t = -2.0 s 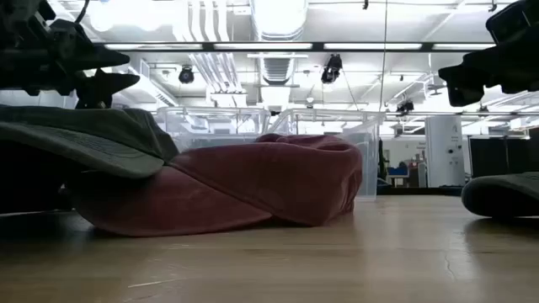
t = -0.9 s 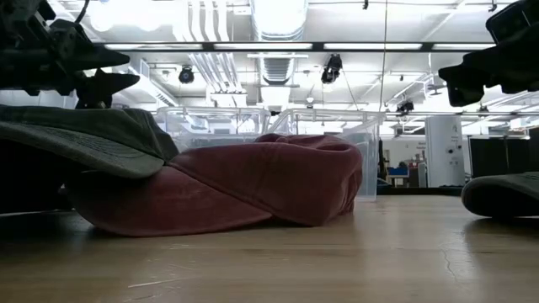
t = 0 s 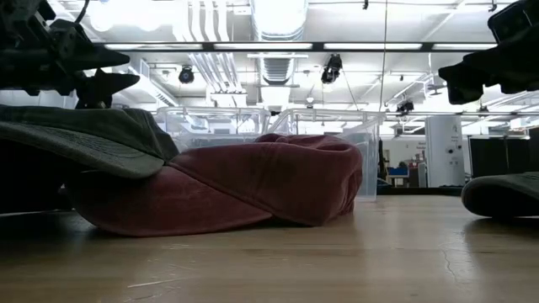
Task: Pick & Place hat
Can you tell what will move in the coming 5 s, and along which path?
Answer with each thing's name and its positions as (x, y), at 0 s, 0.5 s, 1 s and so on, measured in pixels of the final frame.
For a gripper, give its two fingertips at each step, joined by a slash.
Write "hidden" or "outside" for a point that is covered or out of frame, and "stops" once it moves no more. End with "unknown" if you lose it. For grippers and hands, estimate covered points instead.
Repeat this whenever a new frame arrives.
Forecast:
robot's left gripper: (135, 79)/(126, 63) (135, 79)/(126, 63) (135, 79)/(126, 63) (134, 70)/(126, 49) (139, 63)/(135, 42) (144, 62)/(144, 40) (142, 82)/(141, 60) (148, 62)/(145, 37) (205, 58)/(207, 25) (380, 96)/(409, 60) (455, 198)/(486, 163)
robot's right gripper: (463, 63)/(440, 73) (463, 62)/(440, 74) (444, 42)/(434, 69) (432, 15)/(425, 41) (398, 23)/(394, 49) (454, 91)/(470, 118) outside outside outside outside outside

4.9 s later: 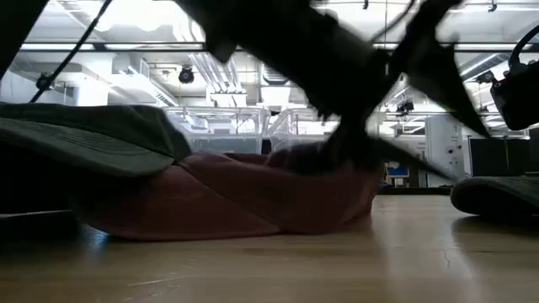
red baseball cap: (231, 194) (235, 195) (251, 193) (251, 193) (251, 193) (251, 193) (251, 193) (251, 193) (251, 193) (239, 191) (232, 190)
dark green baseball cap: (500, 196) (494, 190) (469, 162) (372, 113) (274, 65) (211, 62) (200, 128) (221, 161) stops
dark green baseball cap: (83, 152) (87, 153) (95, 156) (95, 156) (95, 156) (95, 156) (95, 156) (95, 156) (95, 156) (77, 149) (77, 134)
robot's left gripper: (457, 171)/(487, 135) (455, 189)/(481, 156) (484, 137)/(492, 127) (361, 42)/(362, 42) outside (184, 32)/(184, 31) (205, 73)/(206, 73) (214, 40)/(226, 28) (94, 43)/(86, 20) (47, 162)/(18, 158) (39, 165)/outside
robot's right gripper: outside outside outside outside outside (480, 22)/(481, 52) (465, 20)/(469, 53) outside/(449, 41) outside/(344, 50) (41, 71)/(71, 150) (105, 58)/(132, 104)

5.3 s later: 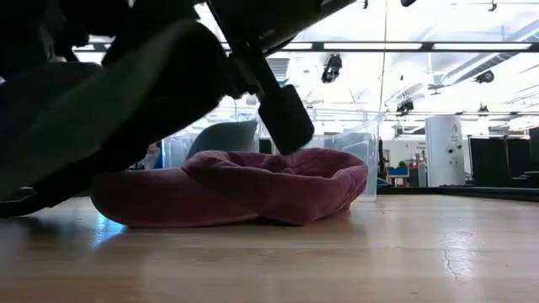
red baseball cap: (232, 190) (236, 190) (264, 190) (264, 190) (264, 190) (259, 190) (247, 191) (234, 191) (218, 190) (230, 172) (312, 78)
dark green baseball cap: (94, 116) (156, 74) (234, 30) (231, 135) (231, 138) stops
robot's left gripper: (79, 136)/(47, 110) (103, 9)/outside outside outside (113, 37)/(120, 17) (99, 143)/(114, 108) (114, 189)/(132, 160) (145, 187)/(161, 156) (132, 200)/(147, 169) (160, 145)/(162, 139) outside
robot's right gripper: (118, 66)/(135, 94) outside outside (248, 89)/(248, 89) (234, 41)/(246, 63) (285, 83)/(313, 109) (254, 175)/(286, 204) (179, 179)/(215, 211) (197, 193)/(234, 220) (225, 140)/(259, 167) outside

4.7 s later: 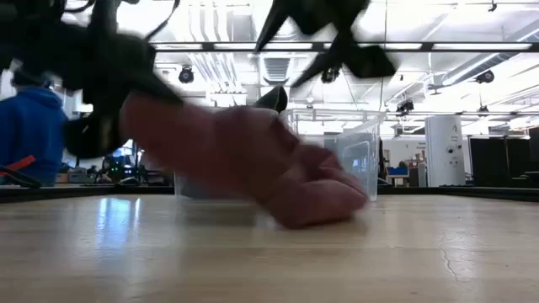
red baseball cap: (243, 161) (358, 24) (324, 94) (330, 141) (327, 157) stops
robot's left gripper: (180, 101)/(180, 101) outside (288, 36)/(288, 36) (318, 84)/(320, 83) (292, 74)/(299, 70) outside outside outside (116, 35)/(103, 19) (123, 65)/(113, 50) (123, 68)/(113, 53)
robot's right gripper: (260, 60)/(291, 92) outside outside/(460, 7) (465, 25)/(479, 45) (460, 26)/(468, 48) outside/(444, 22) outside outside/(423, 10) (423, 55)/(426, 77) (434, 53)/(430, 79) (443, 27)/(429, 55)

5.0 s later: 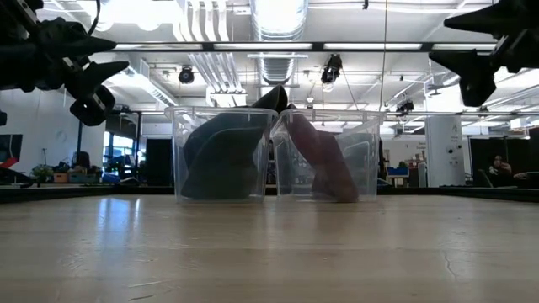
robot's left gripper: (123, 68)/(113, 53) (123, 68)/(113, 53) (123, 68)/(113, 53) (121, 63)/(111, 48) (112, 60)/(98, 46) (130, 77)/(121, 70) stops
robot's right gripper: (443, 27)/(429, 55) (417, 57)/(409, 76) (428, 90)/(415, 107) (426, 107)/(415, 122) (426, 107)/(415, 122) (426, 107)/(415, 122) (426, 107)/(415, 122) (426, 106)/(415, 121) (441, 62)/(423, 78) stops

